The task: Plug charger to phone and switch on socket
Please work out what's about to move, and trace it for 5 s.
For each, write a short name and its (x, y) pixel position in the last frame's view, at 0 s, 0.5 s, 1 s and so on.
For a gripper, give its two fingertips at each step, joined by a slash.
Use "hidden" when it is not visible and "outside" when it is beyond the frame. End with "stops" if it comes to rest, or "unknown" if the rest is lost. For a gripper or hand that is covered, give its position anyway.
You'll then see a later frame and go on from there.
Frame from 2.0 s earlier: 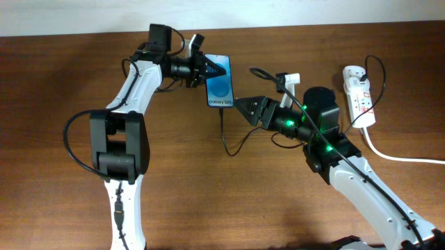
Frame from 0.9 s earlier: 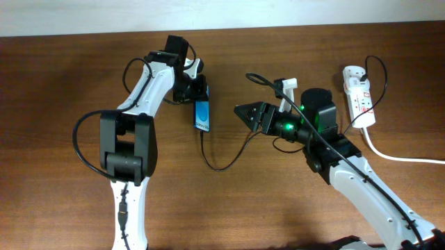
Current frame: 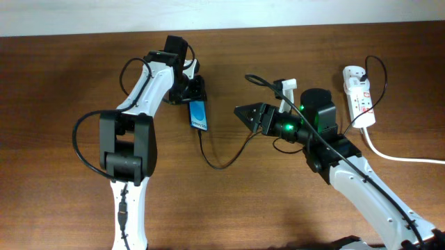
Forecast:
robot's left gripper: (194, 101)/(207, 99) (191, 102)/(210, 99) (172, 70)/(194, 66) (141, 40)/(173, 37) (138, 45)/(173, 42) stops
robot's right gripper: (236, 110)/(249, 113) (236, 110)/(249, 113) (236, 116)/(253, 119) (277, 102)/(315, 103) (403, 97)/(444, 123) outside (433, 102)/outside (426, 93)/outside (424, 97)/(444, 122) (415, 100)/(435, 125) (375, 92)/(398, 110)

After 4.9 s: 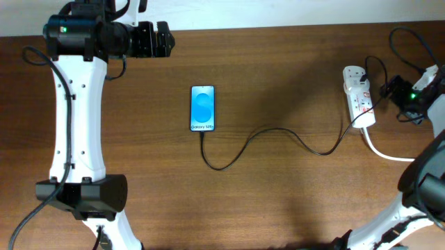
robot's right gripper: (379, 89)/(402, 108) (366, 94)/(388, 111) (366, 93)/(389, 109) (364, 95)/(387, 111) (365, 94)/(389, 111) (365, 95)/(389, 112) (372, 91)/(396, 110) (369, 89)/(394, 105) (367, 93)/(392, 109) (364, 95)/(387, 112) (417, 85)/(441, 108)

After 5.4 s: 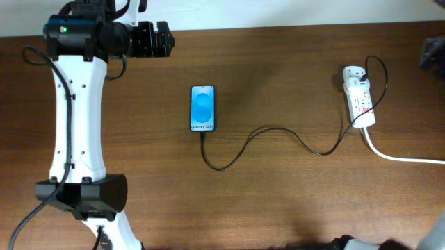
robot's left gripper: (138, 45)/(173, 42) (138, 45)/(173, 42) (138, 45)/(173, 42) (138, 45)/(173, 42) (138, 45)/(173, 42) (138, 45)/(173, 42) (138, 45)/(173, 42) (127, 59)/(165, 57) (119, 119)/(158, 126) (108, 142)/(150, 147) (117, 155)/(155, 160)
robot's right gripper: (423, 44)/outside (355, 118)/(400, 120) (350, 160)/(395, 163) (340, 127)/(387, 122) (323, 141)/(366, 135) (311, 152)/(348, 146) stops

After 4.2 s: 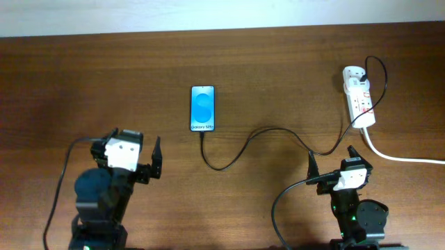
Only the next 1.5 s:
robot's left gripper: (117, 131)/(157, 139) (109, 146)/(150, 150) (117, 155)/(155, 161) (117, 155)/(155, 161)

